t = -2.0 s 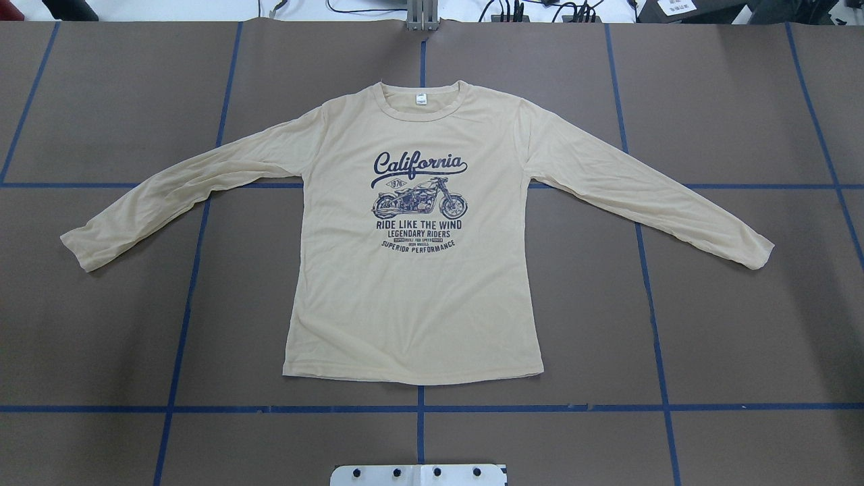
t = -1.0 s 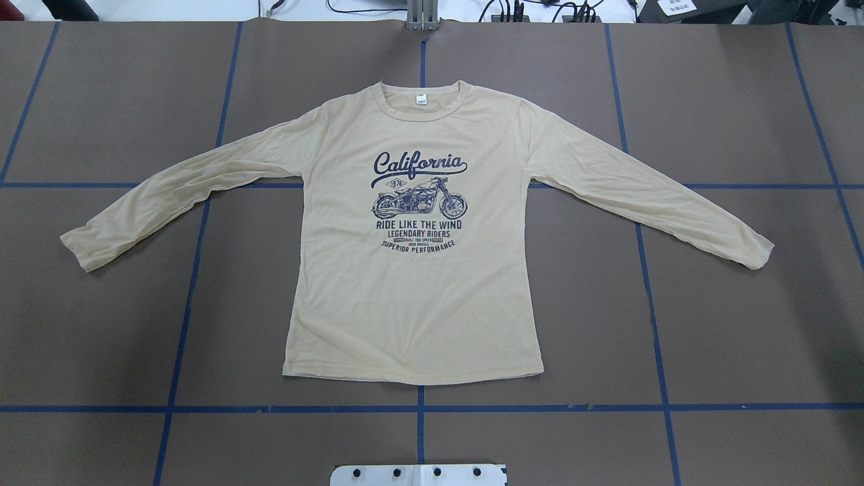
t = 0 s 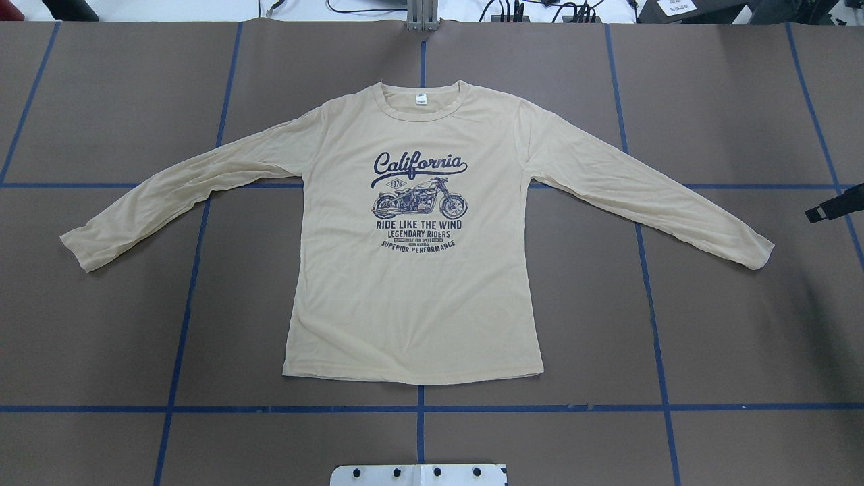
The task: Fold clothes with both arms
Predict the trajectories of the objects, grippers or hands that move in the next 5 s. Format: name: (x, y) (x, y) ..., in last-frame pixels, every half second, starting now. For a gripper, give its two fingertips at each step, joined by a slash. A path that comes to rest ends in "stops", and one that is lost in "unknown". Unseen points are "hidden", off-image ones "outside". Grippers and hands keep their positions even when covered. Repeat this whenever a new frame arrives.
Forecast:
robot's right gripper: (809, 217)/(846, 201) (745, 236)/(784, 221) (744, 250)/(783, 236) (743, 253)/(778, 241) (741, 253)/(767, 245) (746, 249)/(758, 245) (745, 251)/(762, 245) (741, 252)/(780, 240) (736, 247)/(775, 236) (740, 250)/(780, 239) (742, 252)/(782, 241)

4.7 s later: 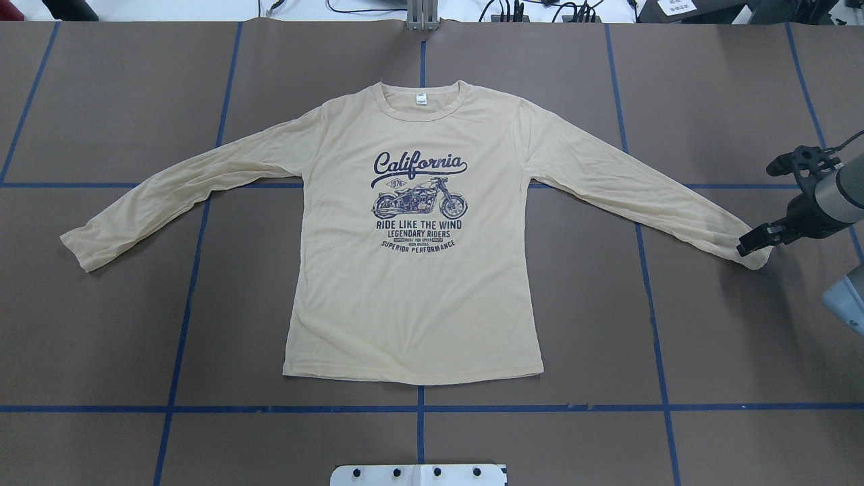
cream long-sleeve shirt: (416, 225) (416, 225) (416, 225) (416, 225) (416, 225) (413, 225) (405, 223) (394, 223) (388, 225) stops
robot's right gripper: (741, 251)/(782, 240) (742, 253)/(782, 242) (743, 255)/(780, 246) (745, 255)/(767, 249) (751, 245)/(752, 244) (736, 219)/(737, 219) (663, 151)/(664, 150) (539, 87)/(540, 87) (427, 110)/(428, 110) (395, 130)/(396, 129) (367, 134)/(368, 133)

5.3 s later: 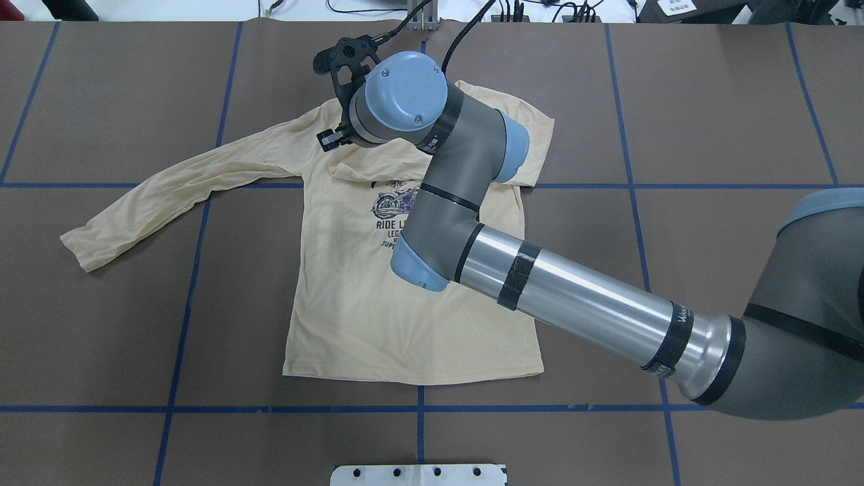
robot's left gripper: outside outside outside (11, 198)/(64, 198) (30, 231)/(79, 229) (46, 243)/(91, 243) (58, 246)/(99, 247) (66, 245)/(100, 245) (94, 240)/(98, 240) (110, 231)/(111, 231) (168, 186)/(169, 186)
robot's right gripper: (342, 138)/(360, 130) (329, 139)/(377, 123) (376, 129)/(428, 117) (471, 134)/(527, 126) (518, 146)/(575, 137) (523, 148)/(579, 139) (524, 149)/(580, 139) (524, 147)/(581, 138) (529, 145)/(585, 136) (539, 146)/(594, 136) (576, 152)/(631, 144)

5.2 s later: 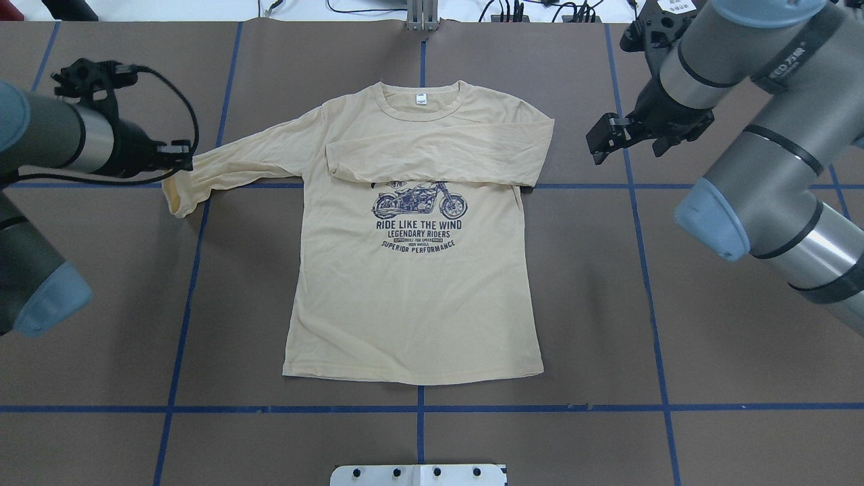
robot's left gripper: (190, 163)/(191, 163) (280, 91)/(281, 91) (426, 118)/(427, 118) (456, 160)/(456, 160) (484, 165)/(492, 162) (489, 167)/(543, 157) (440, 193)/(495, 183) (355, 226)/(411, 218) (316, 237)/(373, 229) stops
robot's right gripper: (597, 159)/(652, 152) (665, 179)/(720, 171) (694, 178)/(749, 169) (694, 176)/(750, 168) (693, 176)/(749, 168) (690, 174)/(746, 166) (671, 173)/(729, 170) (587, 234)/(641, 238) (525, 322)/(578, 324) (515, 346)/(567, 347) (516, 354)/(563, 355)

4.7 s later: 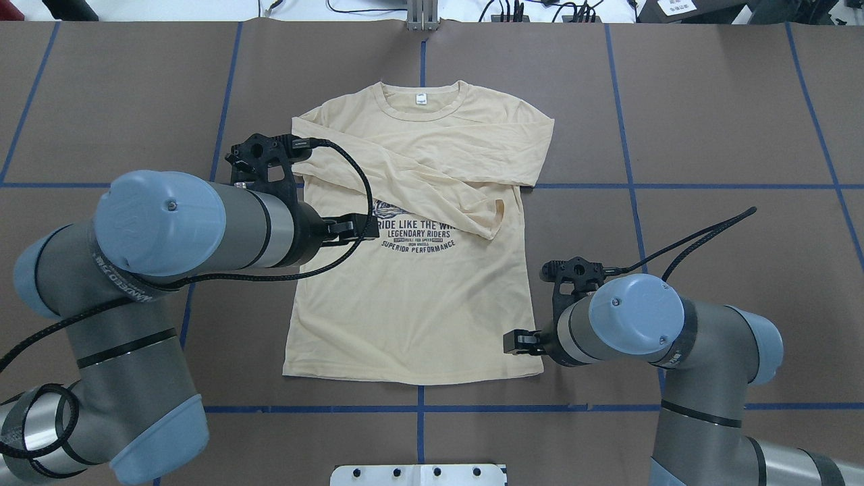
robot's left gripper: (313, 240)/(370, 232) (315, 240)/(372, 232) (316, 239)/(373, 231) (317, 239)/(374, 231) (318, 239)/(375, 231) (318, 239)/(375, 231) (318, 239)/(375, 231) (316, 239)/(373, 231) (303, 261)/(358, 252) (283, 313)/(336, 304) (274, 344)/(322, 338)
robot's right gripper: (515, 349)/(566, 350) (518, 357)/(560, 358) (521, 360)/(554, 361) (532, 362)/(542, 362) (532, 361)/(543, 362) (530, 361)/(548, 362) (534, 362)/(546, 362) (537, 361)/(537, 361) (531, 357)/(531, 357) (531, 349)/(531, 349) (532, 343)/(533, 343)

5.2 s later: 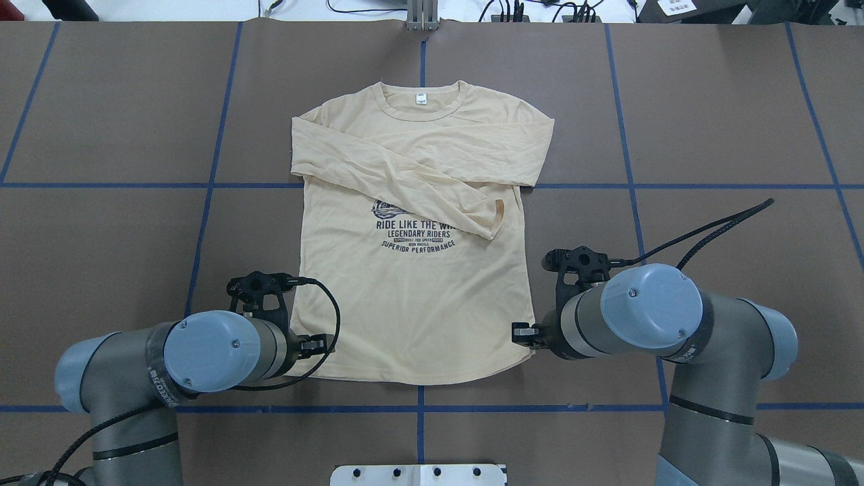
cream long-sleeve shirt: (416, 232) (416, 232) (416, 232) (416, 232) (416, 232) (416, 232) (416, 232) (417, 247) (420, 283) (425, 299) (420, 257)
robot's left gripper: (273, 350)/(321, 345) (271, 357)/(317, 352) (276, 360)/(314, 357) (280, 363)/(312, 360) (283, 363)/(309, 360) (295, 362)/(303, 361) (299, 361)/(300, 361) (286, 363)/(287, 363) (289, 428)/(290, 428) (299, 450)/(300, 450) (284, 344)/(286, 344)
robot's right gripper: (532, 342)/(533, 342) (533, 339)/(533, 339) (533, 337)/(533, 337) (534, 335)/(534, 335) (535, 333)/(535, 333) (536, 330)/(537, 330) (537, 330)/(537, 330) (552, 340)/(552, 340) (586, 385)/(586, 385) (594, 398)/(595, 398) (585, 313)/(585, 313)

